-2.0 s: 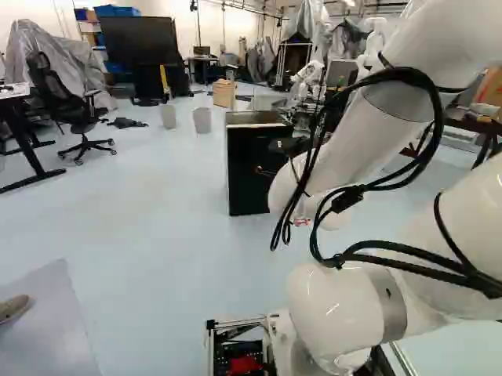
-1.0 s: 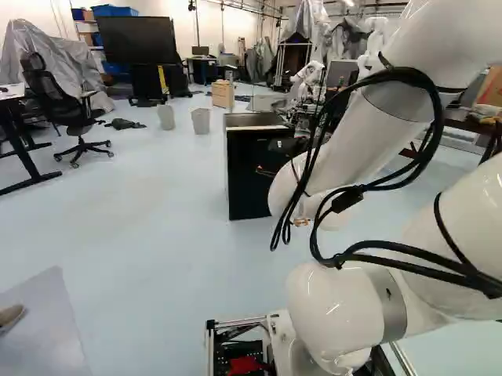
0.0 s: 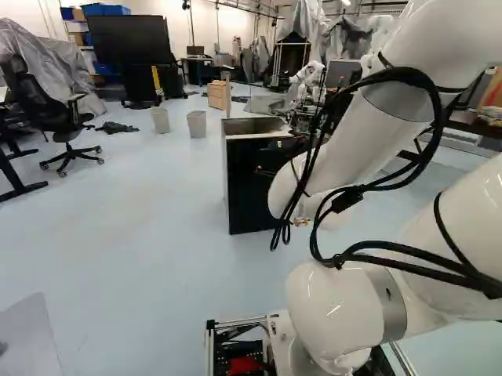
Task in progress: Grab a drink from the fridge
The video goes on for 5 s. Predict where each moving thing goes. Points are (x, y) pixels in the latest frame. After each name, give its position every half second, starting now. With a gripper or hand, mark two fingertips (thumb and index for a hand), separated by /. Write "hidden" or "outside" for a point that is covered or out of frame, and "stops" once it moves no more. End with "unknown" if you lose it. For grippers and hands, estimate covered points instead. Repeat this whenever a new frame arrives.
black mini fridge door: (263, 184) (266, 190) (271, 196) (279, 200) (293, 202) (300, 204) (302, 205) stops

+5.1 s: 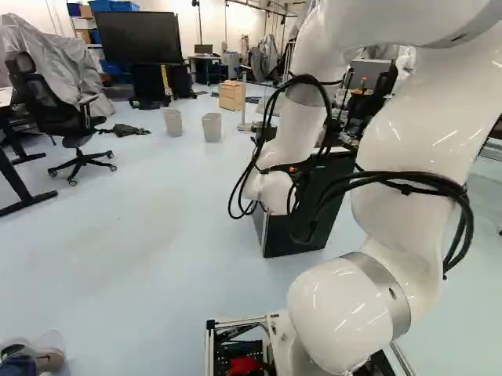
robot's right gripper: (258, 164)/(289, 169) (260, 165)/(290, 171) (263, 164)/(293, 172) (267, 159)/(295, 169) (265, 158)/(293, 170) (265, 158)/(291, 172) (267, 158)/(290, 174) (267, 157)/(290, 173) (269, 157)/(291, 174) (271, 157)/(293, 174) (275, 158)/(297, 176)

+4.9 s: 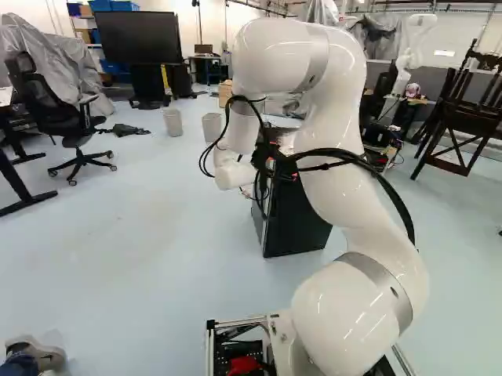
black mini fridge door: (304, 205) (306, 208) (311, 215) (317, 223) (323, 228) (330, 231) (340, 235) (352, 237) (362, 236) (372, 234) (380, 231)
robot's right gripper: (274, 158)/(296, 175) (280, 160)/(302, 178) (288, 165)/(311, 183) (299, 172)/(325, 191) (313, 180)/(340, 200) (328, 187)/(359, 210) (345, 194)/(378, 220) (363, 200)/(396, 229) (384, 204)/(414, 237) (405, 207)/(430, 242) (424, 208)/(444, 244)

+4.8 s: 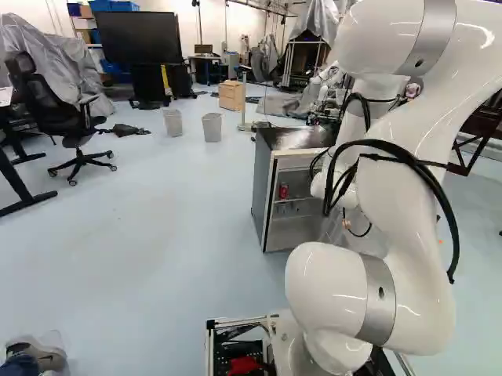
robot's right gripper: (417, 208)/(439, 244) (434, 208)/(452, 244) (451, 208)/(463, 243) (467, 208)/(475, 243) (464, 205)/(479, 241) (445, 195)/(474, 229) (420, 187)/(457, 216) (390, 179)/(430, 202) (365, 172)/(404, 189) (343, 169)/(380, 180) (334, 175)/(369, 185)

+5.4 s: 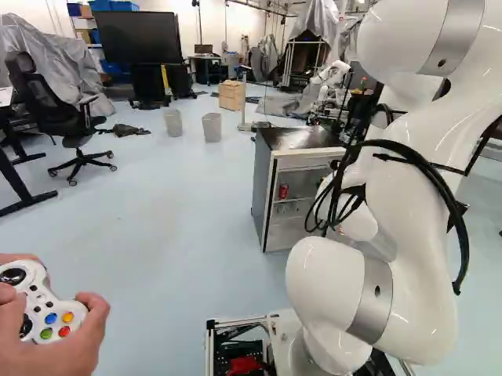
white game controller: (35, 305) (36, 335) hidden hidden hidden hidden hidden hidden hidden hidden hidden
hand on the left: (12, 292)/(47, 280) (15, 321)/(41, 307) outside outside outside outside outside outside outside outside outside
hand on the right: (20, 298)/(79, 297) (23, 329)/(77, 327) outside outside outside outside outside outside outside outside outside
robot's right gripper: (324, 180)/(357, 188) (313, 185)/(344, 191) (305, 190)/(334, 194) (300, 193)/(328, 196) (296, 195)/(322, 197) (292, 198)/(316, 199) (289, 198)/(311, 198) (286, 197)/(307, 196) (284, 194)/(305, 192) (283, 193)/(303, 189) (280, 191)/(299, 188)

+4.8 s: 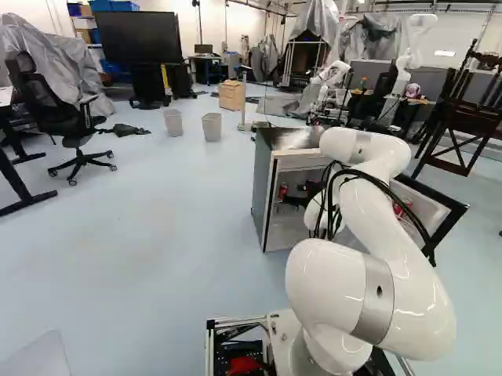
red soda can: (283, 191) (283, 191) (283, 191) (283, 191) (283, 191) (284, 190) (285, 191) (289, 195) (293, 196) (296, 197) (300, 197)
robot's right gripper: (281, 192)/(301, 188) (278, 190)/(297, 186) (276, 188)/(294, 183) (275, 186)/(291, 182) (279, 184)/(286, 182) (279, 181)/(286, 179) (281, 184)/(288, 182) (284, 188)/(291, 186) (288, 188)/(296, 187) (292, 188)/(300, 188) (295, 189)/(305, 188)

